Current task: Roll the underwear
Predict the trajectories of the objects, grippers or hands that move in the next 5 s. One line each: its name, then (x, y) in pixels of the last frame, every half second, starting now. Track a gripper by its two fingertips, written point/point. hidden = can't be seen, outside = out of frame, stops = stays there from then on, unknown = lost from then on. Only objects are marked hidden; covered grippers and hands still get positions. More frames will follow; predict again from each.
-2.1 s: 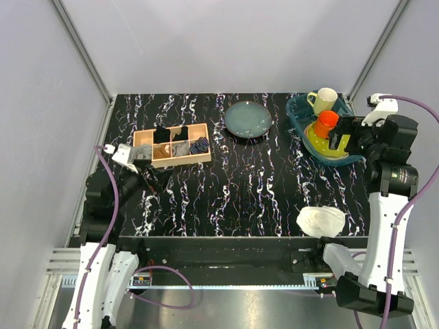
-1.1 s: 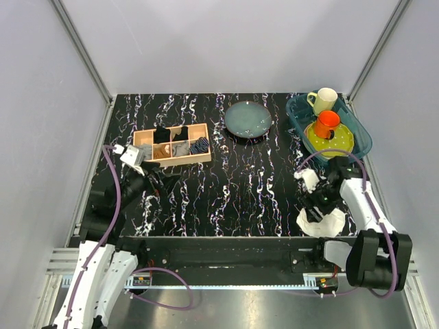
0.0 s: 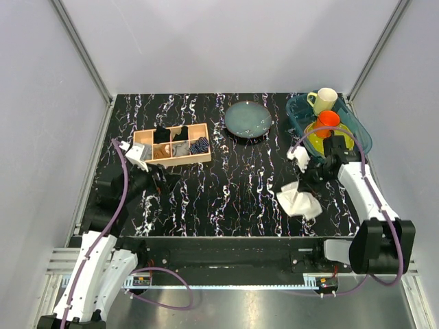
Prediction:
white underwear: (299, 201) (280, 201) (262, 201) (260, 201) (260, 201) (251, 201) (237, 201) stops
robot's left gripper: (161, 168)/(180, 175) (165, 168)/(183, 176) (186, 179)/(198, 189) (188, 187)/(201, 196) (160, 170)/(181, 178) (153, 169)/(174, 176) (164, 169)/(184, 178) (198, 195)/(211, 209) (171, 176)/(193, 188) (167, 173)/(189, 184) (168, 174)/(190, 184)
robot's right gripper: (299, 190)/(299, 190) (274, 166)/(274, 166) (287, 175)/(293, 170) (251, 210)/(250, 196) (237, 202)/(237, 195) (224, 189)/(224, 189) (258, 177)/(260, 172) (256, 201)/(256, 188) (234, 225)/(231, 214) (232, 219)/(231, 214) (234, 217)/(234, 217)

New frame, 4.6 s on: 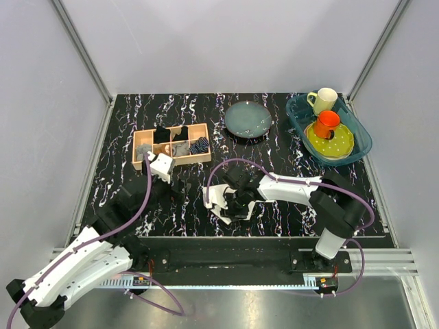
white underwear: (235, 201) (235, 201) (239, 193) (241, 188) (241, 188) (241, 188) (241, 189) (239, 186) (240, 192) (242, 201) (244, 210)
robot's left gripper: (167, 173)/(189, 184) (168, 174)/(191, 184) (169, 174)/(191, 185) (194, 190)/(210, 204) (207, 210)/(222, 213) (220, 208)/(228, 208) (223, 210)/(223, 210) (215, 199)/(215, 199) (198, 161)/(198, 161) (201, 174)/(201, 174) (214, 232)/(216, 233)
robot's right gripper: (233, 220)/(232, 213) (234, 217)/(234, 217) (256, 171)/(256, 171) (261, 167)/(265, 156) (264, 195)/(267, 185) (267, 205)/(271, 194) (270, 199)/(270, 199) (267, 185)/(267, 185) (259, 145)/(259, 145) (267, 164)/(267, 164) (286, 210)/(288, 207)

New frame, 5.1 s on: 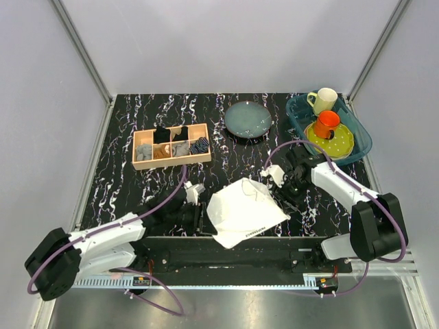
white underwear: (245, 212) (245, 212) (245, 212) (248, 209) (255, 203) (262, 197) (264, 195) (262, 198) (259, 203) (258, 206) (258, 207)
robot's left gripper: (212, 232)/(217, 232) (213, 203)/(221, 205) (204, 194)/(213, 197) (200, 194)/(210, 197) (200, 193)/(209, 197) (197, 191)/(208, 195) (197, 190)/(207, 194) (196, 190)/(207, 194) (195, 192)/(205, 196) stops
robot's right gripper: (286, 212)/(290, 205) (272, 202)/(277, 195) (272, 207)/(275, 203) (282, 181)/(282, 181) (285, 172)/(285, 172) (290, 163)/(290, 163) (288, 167)/(288, 167) (275, 182)/(275, 182) (262, 194)/(262, 194) (256, 201)/(256, 201) (253, 208)/(253, 208)

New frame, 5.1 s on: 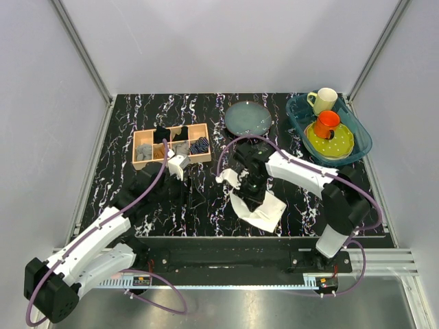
white underwear: (258, 208) (258, 208) (258, 208) (257, 207) (257, 207) (257, 207) (257, 207) (257, 205) (260, 198) (265, 193) (265, 192)
robot's left gripper: (194, 194)/(204, 199) (194, 194)/(204, 199) (193, 195)/(204, 200) (211, 183)/(226, 188) (229, 175)/(240, 178) (236, 177)/(244, 177) (243, 174)/(247, 174) (240, 179)/(240, 179) (235, 172)/(235, 171) (231, 162)/(237, 161) (222, 161)/(229, 163)
robot's right gripper: (252, 210)/(252, 210) (250, 216)/(250, 216) (251, 224)/(251, 218) (276, 203)/(281, 196) (278, 202)/(283, 195) (278, 201)/(283, 196) (279, 201)/(281, 199) (281, 199)/(281, 199) (281, 187)/(281, 187) (282, 173)/(283, 172) (285, 187)/(288, 181)

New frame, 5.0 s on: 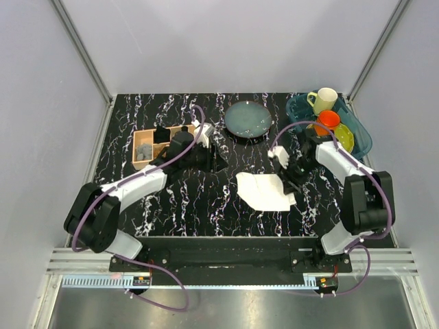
robot's left gripper: (220, 163)/(228, 165) (193, 151)/(210, 163) (183, 168)/(200, 183) (183, 169)/(200, 185) (203, 184)/(212, 204) (234, 207)/(233, 232) (254, 208)/(253, 228) (260, 209)/(259, 226) (261, 207)/(261, 223) (249, 205)/(249, 221) (242, 200)/(244, 217)
robot's right gripper: (286, 193)/(288, 186) (282, 213)/(280, 205) (280, 213)/(279, 208) (280, 207)/(280, 203) (284, 217)/(283, 208) (281, 208)/(281, 208) (281, 210)/(281, 210) (283, 216)/(283, 212) (285, 218)/(284, 208) (284, 211)/(284, 211) (283, 196)/(283, 196)

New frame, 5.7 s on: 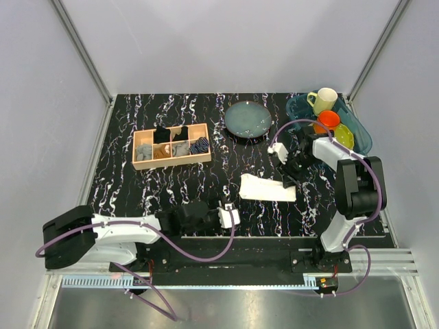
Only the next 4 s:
robot's left gripper: (230, 203)/(234, 219) (228, 202)/(235, 219) (227, 203)/(241, 212) (232, 201)/(245, 208) (233, 203)/(246, 209) (231, 204)/(244, 210) (228, 204)/(240, 209) (220, 206)/(231, 212) (211, 206)/(222, 212)
robot's right gripper: (285, 187)/(287, 182) (283, 182)/(287, 174) (271, 190)/(273, 180) (273, 187)/(277, 177) (274, 181)/(278, 172) (273, 177)/(277, 167) (269, 184)/(268, 171) (265, 186)/(265, 178) (263, 184)/(263, 184)

